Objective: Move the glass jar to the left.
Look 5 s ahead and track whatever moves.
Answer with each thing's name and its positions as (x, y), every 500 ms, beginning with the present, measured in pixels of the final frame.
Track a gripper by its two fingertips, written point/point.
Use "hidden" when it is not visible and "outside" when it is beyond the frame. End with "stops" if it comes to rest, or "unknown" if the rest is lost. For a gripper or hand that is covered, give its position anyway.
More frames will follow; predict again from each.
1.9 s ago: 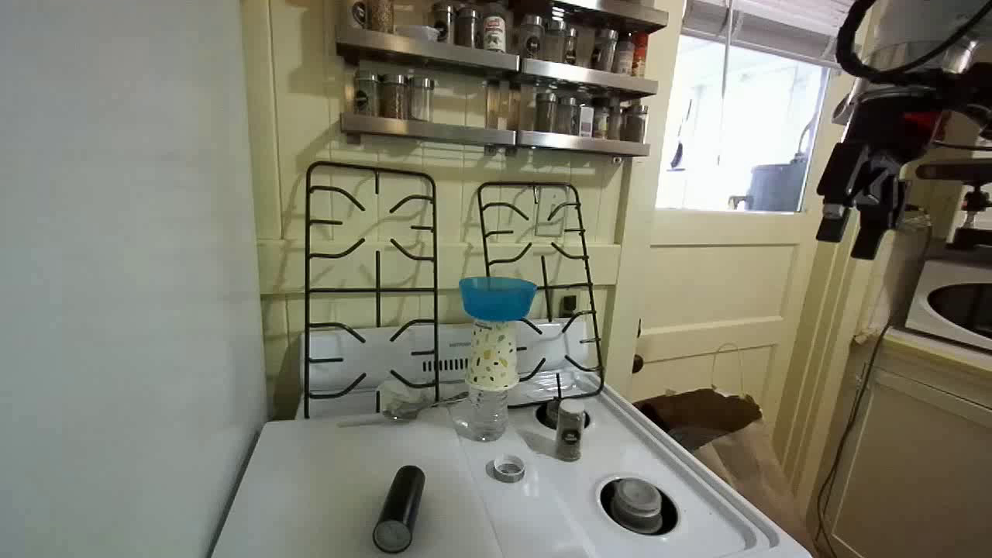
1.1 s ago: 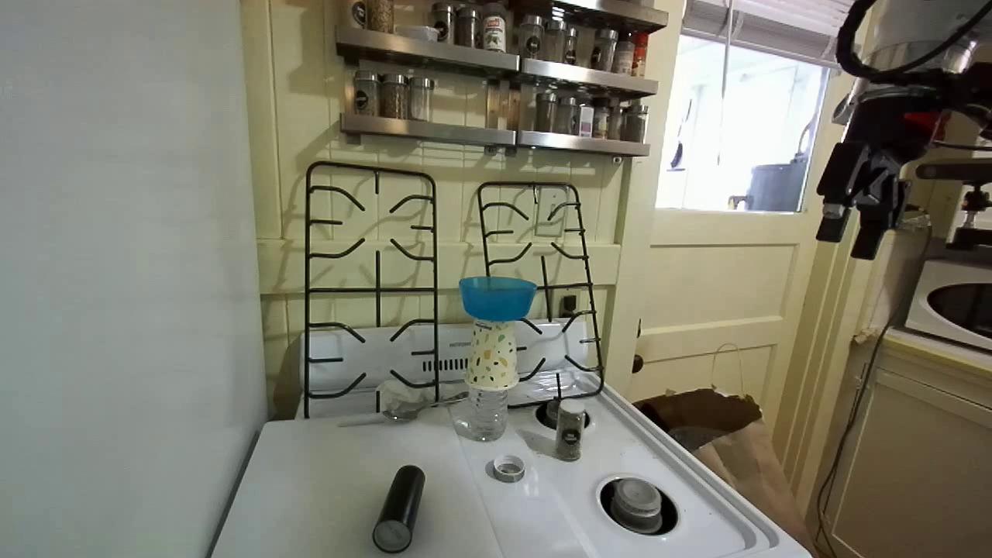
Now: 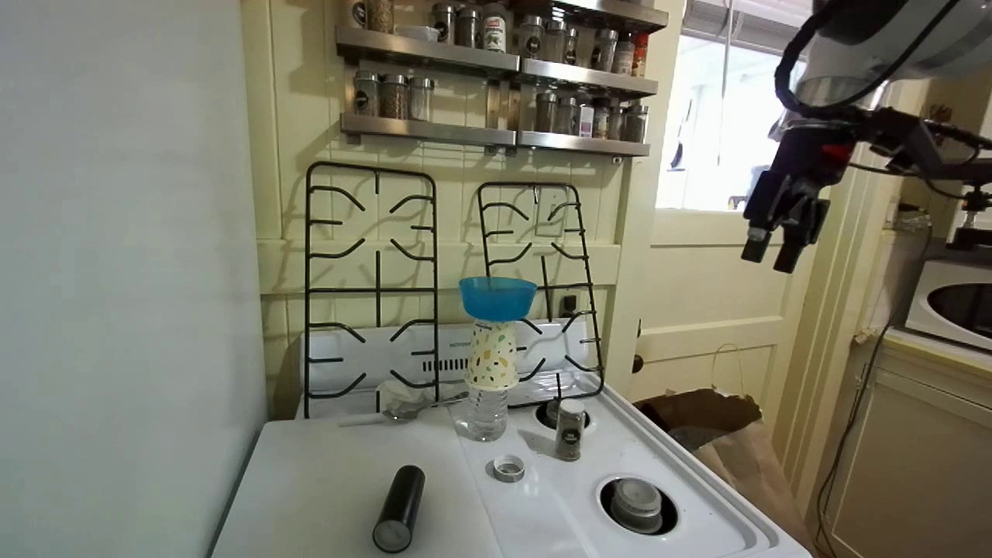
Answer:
gripper: (783, 272)/(754, 263) (726, 304)/(705, 297) (713, 303)/(692, 299) (642, 345)/(621, 353) (638, 345)/(627, 360) (639, 353)/(647, 378) (624, 354)/(625, 381) (594, 375)/(593, 399) (602, 391)/(603, 418) (589, 393)/(591, 422) (573, 403)/(572, 425)

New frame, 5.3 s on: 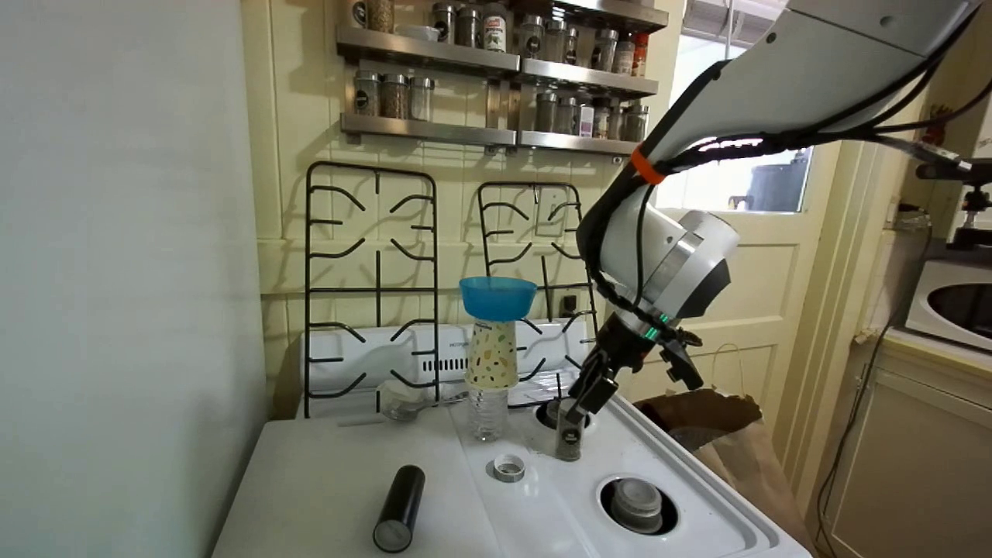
glass spice jar: (569, 431) (576, 427) (583, 423) (605, 379) (617, 335) (556, 296) (492, 286) (458, 306) (433, 329) (429, 349) (430, 335)
gripper: (571, 399)/(570, 422) (567, 402)/(566, 417) (579, 400)/(582, 416) (609, 360)/(624, 374) (614, 301)/(639, 315) (553, 256)/(580, 273) (491, 243)/(514, 258) (483, 252)/(494, 265) (432, 294)/(423, 312) (428, 319)/(410, 332) (438, 301)/(415, 311)

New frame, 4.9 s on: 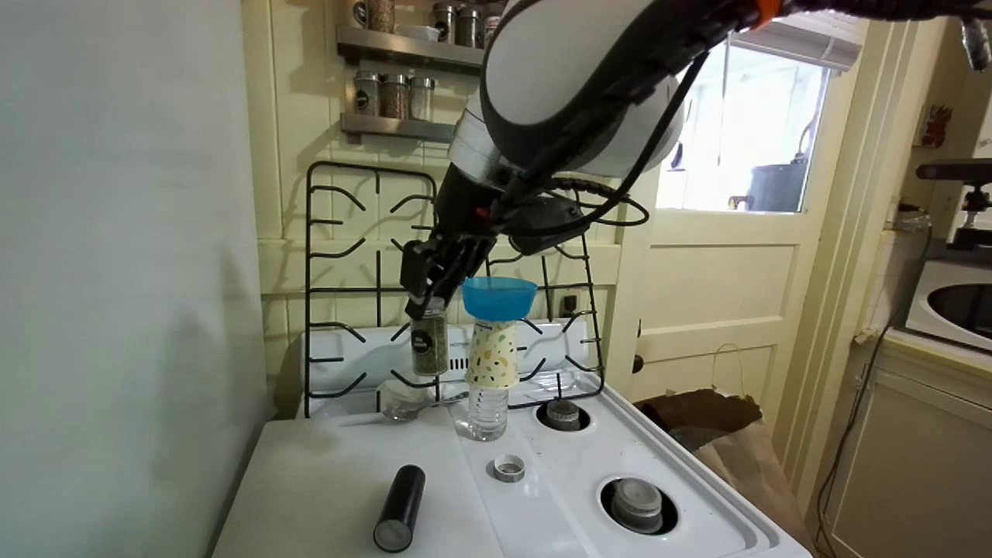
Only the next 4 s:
glass spice jar: (428, 336) (427, 345) (413, 360) (407, 358) (398, 370) (388, 385) (362, 432) (354, 438) (349, 437)
gripper: (437, 305)/(414, 315) (438, 314)/(409, 323) (428, 339)/(397, 347) (427, 335)/(396, 342) (415, 324)/(382, 326) (406, 356)/(374, 360) (379, 410)/(345, 415) (371, 407)/(321, 411) (374, 378)/(305, 380)

